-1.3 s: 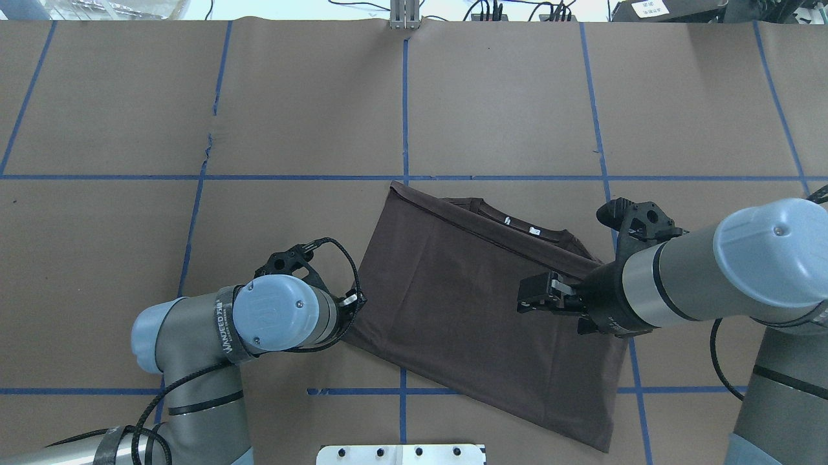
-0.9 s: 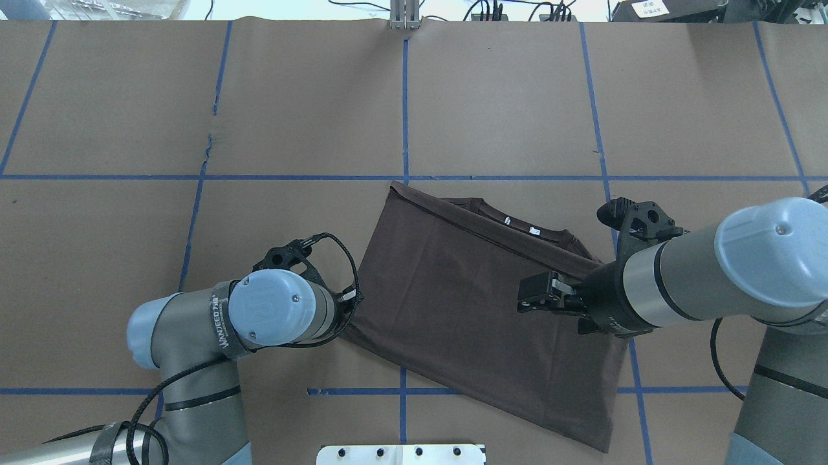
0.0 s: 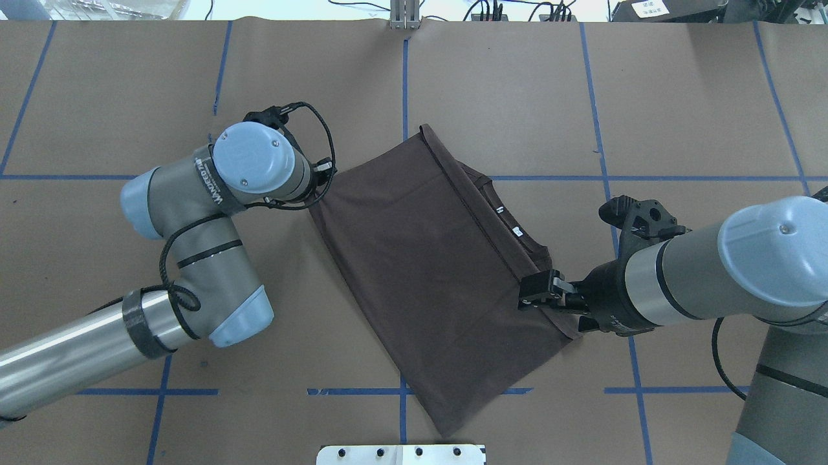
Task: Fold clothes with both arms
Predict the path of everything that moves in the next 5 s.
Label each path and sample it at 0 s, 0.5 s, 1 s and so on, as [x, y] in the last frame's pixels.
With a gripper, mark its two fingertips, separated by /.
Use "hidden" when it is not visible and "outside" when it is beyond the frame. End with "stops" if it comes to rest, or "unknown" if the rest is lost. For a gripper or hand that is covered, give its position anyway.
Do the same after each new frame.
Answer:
dark brown T-shirt: [437, 273] [426, 253] [415, 233] [405, 216] stops
robot's left gripper: [310, 189]/[311, 189] [317, 125]/[317, 125] [337, 95]/[337, 95] [320, 82]/[346, 77] [304, 79]/[349, 69] [283, 82]/[333, 71] [265, 105]/[317, 94] [261, 111]/[312, 101] stops
robot's right gripper: [522, 304]/[577, 324] [520, 304]/[575, 324] [511, 301]/[566, 320] [497, 278]/[551, 298] [489, 258]/[541, 273] [480, 262]/[533, 271] [458, 285]/[510, 289] [451, 300]/[500, 301] [459, 311]/[508, 310] [469, 311]/[518, 308] [480, 308]/[529, 304]

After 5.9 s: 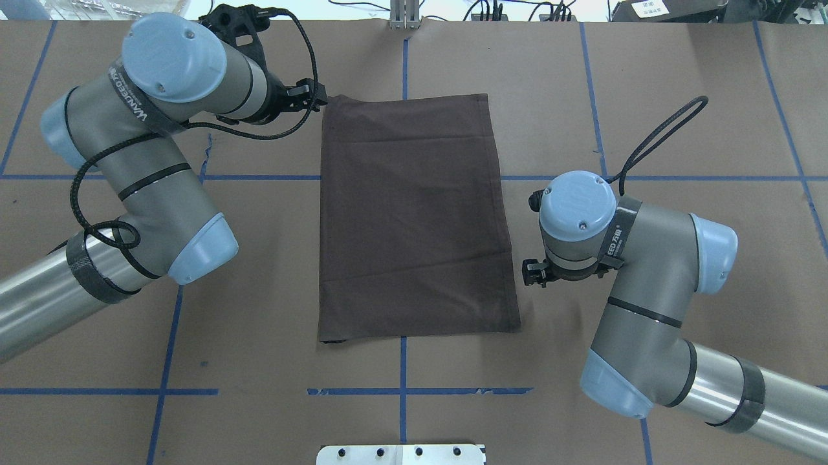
robot's left gripper: [265, 117]/[316, 106] [283, 182]/[332, 171] [298, 280]/[343, 260] [304, 320]/[346, 298] [309, 336]/[349, 314] [316, 339]/[347, 321] [333, 330]/[334, 330] stops
robot's right gripper: [544, 283]/[595, 274] [502, 241]/[554, 234] [482, 228]/[534, 226] [480, 226]/[532, 224] [479, 225]/[532, 224] [482, 226]/[534, 224] [483, 225]/[535, 224] [479, 231]/[532, 238] [470, 258]/[518, 283] [465, 302]/[508, 334] [466, 308]/[507, 339]

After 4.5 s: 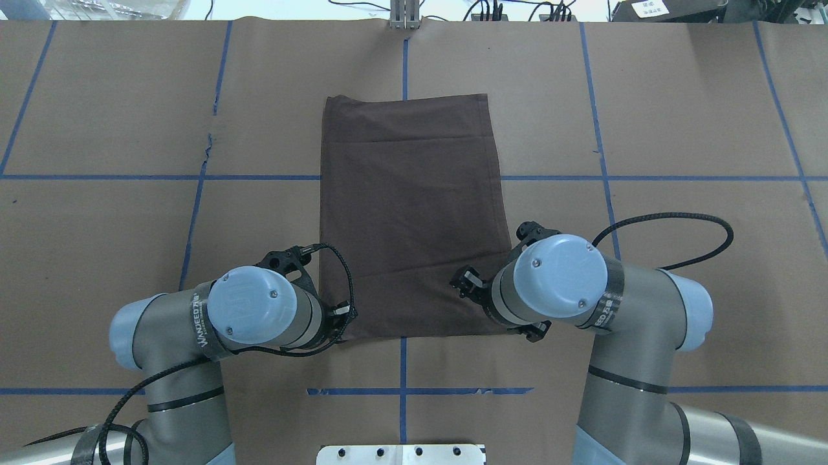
robot's right gripper: [465, 299]/[508, 330] [466, 308]/[507, 339] [468, 307]/[508, 337] [470, 309]/[510, 339] [472, 312]/[512, 342] [473, 314]/[509, 340] [473, 315]/[506, 339] [472, 314]/[504, 338] [475, 316]/[495, 331] [480, 319]/[482, 320] [475, 315]/[477, 317]

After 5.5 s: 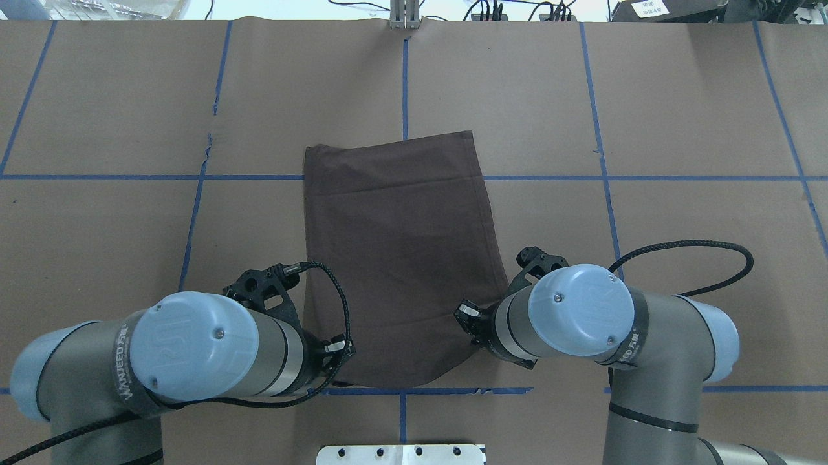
dark brown T-shirt: [402, 265] [398, 268] [399, 235] [400, 224] [396, 216] [391, 207] stops
robot's left gripper: [329, 364]/[330, 363] [325, 365]/[326, 365] [309, 278]/[310, 277] [315, 227]/[316, 226] [317, 166]/[318, 166] [256, 98]/[282, 90] [210, 85]/[256, 78] [38, 82]/[93, 92] outside outside outside
robot's right gripper: [477, 337]/[479, 338] [466, 327]/[468, 328] [462, 238]/[464, 239] [449, 199]/[451, 200] [439, 169]/[441, 170] [447, 102]/[477, 121] [504, 70]/[546, 89] [692, 78]/[740, 85] outside outside outside

